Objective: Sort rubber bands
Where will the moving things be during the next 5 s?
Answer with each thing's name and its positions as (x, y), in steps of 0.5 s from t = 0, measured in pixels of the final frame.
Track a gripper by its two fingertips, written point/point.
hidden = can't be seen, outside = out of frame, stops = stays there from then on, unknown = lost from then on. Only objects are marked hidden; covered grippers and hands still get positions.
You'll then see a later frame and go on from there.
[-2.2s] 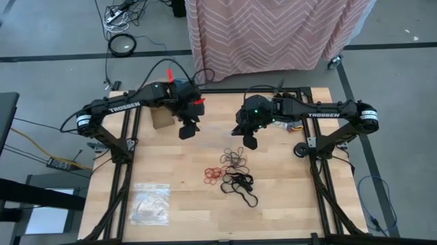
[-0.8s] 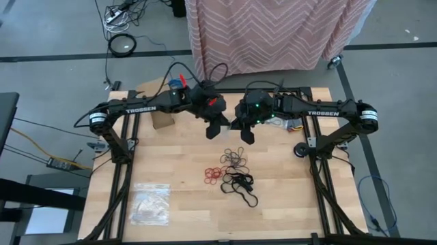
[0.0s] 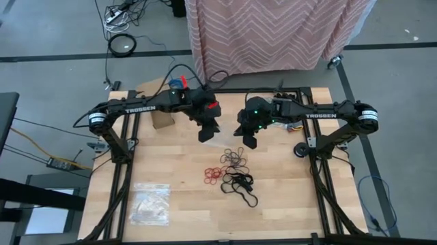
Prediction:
clear plastic zip bag: (221, 136) (227, 132) (232, 132) (231, 130) (231, 130) (229, 130) (225, 133) stops
red rubber band: (212, 175) (212, 175) (212, 175) (212, 175) (212, 175) (218, 151) (225, 122) (228, 117) (225, 119) (225, 117) (226, 115)
robot's left gripper: (219, 129)/(219, 132) (215, 125)/(216, 130) (206, 154)/(206, 159) (208, 164)/(207, 170) (209, 169)/(209, 169) (219, 146)/(219, 146) (227, 108)/(227, 108) (225, 104)/(225, 104) stops
robot's right gripper: (235, 134)/(235, 134) (240, 128)/(241, 128) (246, 129)/(246, 129) (243, 128)/(243, 127) (242, 127)/(242, 127) (241, 127)/(241, 127) (238, 129)/(238, 129) stops

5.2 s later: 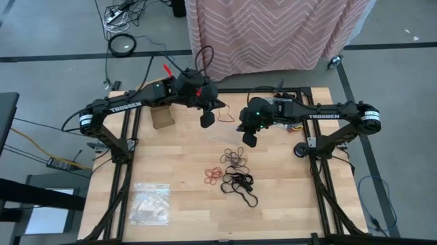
red rubber band: (226, 114) (226, 114) (226, 114) (225, 114) (222, 116) (222, 123) (223, 130) stops
red rubber band: (213, 177) (213, 177) (213, 177) (213, 177) (213, 177) (213, 177) (213, 177) (213, 177) (214, 176) (214, 176) (220, 142)
robot's left gripper: (224, 105)/(224, 105) (224, 107)/(224, 107) (223, 108)/(223, 108) (224, 108)/(224, 108) (221, 107)/(221, 107) (221, 112)/(222, 114) (215, 120)/(215, 124) (210, 166)/(210, 169) (211, 170)/(211, 175) (211, 169)/(211, 169) (222, 135)/(222, 135)

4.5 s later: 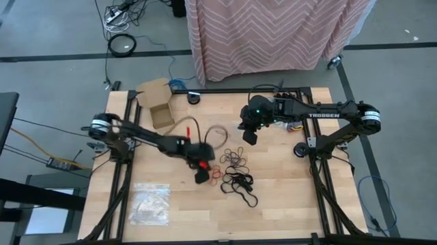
red rubber band: (214, 176) (220, 142) (223, 120) (223, 117) (222, 115) (222, 115) (222, 114) (222, 115) (222, 116) (222, 116) (225, 112)
robot's left gripper: (211, 169)/(211, 169) (222, 135)/(222, 135) (223, 106)/(223, 106) (222, 106)/(222, 106) (224, 104)/(224, 104) (224, 105)/(224, 105) (222, 107)/(222, 107) (224, 105)/(224, 105) (218, 110)/(218, 110) (220, 109)/(220, 109) (227, 103)/(227, 103)

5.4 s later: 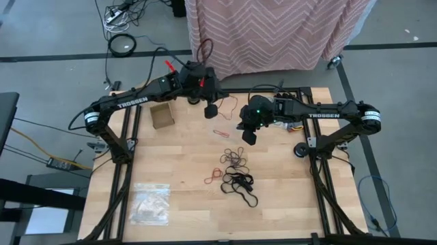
red rubber band: (221, 133) (221, 133) (221, 133) (221, 132) (222, 131) (222, 130) (220, 134) (218, 138) (214, 138) (217, 132) (219, 132)
red rubber band: (227, 108) (226, 110) (226, 112) (226, 115) (226, 118) (226, 121) (224, 121) (222, 120) (219, 124) (219, 126) (225, 127)
robot's left gripper: (229, 97)/(229, 97) (231, 106)/(231, 106) (229, 103)/(229, 103) (226, 110)/(226, 110) (225, 112)/(225, 112) (222, 122)/(222, 122) (219, 117)/(219, 117) (223, 108)/(223, 108) (221, 114)/(221, 114) (217, 119)/(217, 119) (219, 117)/(219, 122)

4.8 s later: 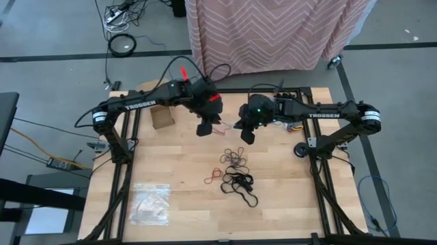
clear plastic zip bag: (221, 127) (225, 127) (229, 126) (228, 125) (227, 125) (227, 126) (226, 128) (224, 129) (225, 128) (225, 127) (225, 119)
red rubber band: (223, 127) (228, 127) (232, 126) (232, 126) (231, 127) (230, 129) (229, 132) (228, 132) (228, 131) (228, 130) (228, 122)
red rubber band: (214, 176) (214, 176) (214, 176) (214, 176) (214, 175) (214, 157) (220, 129) (228, 116) (228, 119) stops
robot's left gripper: (220, 120)/(220, 123) (209, 132)/(209, 136) (207, 165)/(207, 168) (213, 167)/(214, 173) (214, 172)/(215, 173) (213, 156)/(213, 156) (219, 115)/(219, 115) (229, 115)/(229, 115) (226, 116)/(226, 116) (222, 123)/(222, 123) (224, 110)/(225, 115)
robot's right gripper: (235, 126)/(235, 126) (242, 110)/(242, 109) (249, 123)/(249, 123) (243, 124)/(243, 124) (243, 124)/(243, 124) (243, 125)/(243, 125) (240, 130)/(240, 129) stops

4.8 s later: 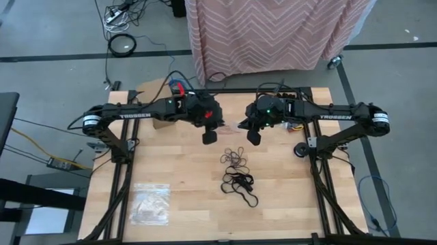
clear plastic zip bag: (225, 127) (224, 107) (223, 87) (222, 74) (222, 73) (222, 75) (222, 81) (222, 89) (221, 97) (221, 115) (224, 128)
red rubber band: (221, 132) (222, 114) (224, 95) (224, 83) (224, 82) (224, 83) (224, 88) (222, 96) (220, 104) (218, 125) (220, 142)
red rubber band: (229, 129) (228, 112) (227, 95) (225, 83) (225, 82) (226, 83) (225, 88) (223, 96) (222, 103) (221, 124) (224, 140)
red rubber band: (226, 127) (226, 112) (225, 96) (225, 86) (224, 84) (225, 86) (224, 90) (223, 97) (221, 104) (222, 122) (225, 135)
robot's left gripper: (224, 122)/(224, 124) (215, 103)/(217, 108) (221, 106)/(222, 107) (229, 98)/(233, 104) (228, 90)/(235, 96) (229, 94)/(235, 100) (226, 87)/(231, 93) (230, 85)/(230, 85) (226, 100)/(226, 100) (228, 117)/(228, 117) (232, 120)/(232, 120)
robot's right gripper: (239, 126)/(239, 126) (233, 121)/(233, 120) (231, 92)/(231, 92) (232, 84)/(232, 84) (231, 84)/(231, 84) (232, 83)/(232, 83) (230, 88)/(230, 88) (230, 90)/(230, 90) (236, 113)/(232, 106) (237, 120)/(233, 110) (238, 122)/(235, 115)

